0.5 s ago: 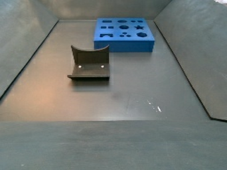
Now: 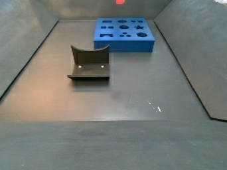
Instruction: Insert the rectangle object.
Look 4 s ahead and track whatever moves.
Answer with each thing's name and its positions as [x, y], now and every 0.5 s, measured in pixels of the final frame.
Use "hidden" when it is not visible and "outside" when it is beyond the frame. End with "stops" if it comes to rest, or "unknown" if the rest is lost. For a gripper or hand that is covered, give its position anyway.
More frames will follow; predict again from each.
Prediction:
red rectangular peg: [120, 1] [114, 3] [107, 5] [106, 7] [107, 9] [107, 10] [107, 11] stops

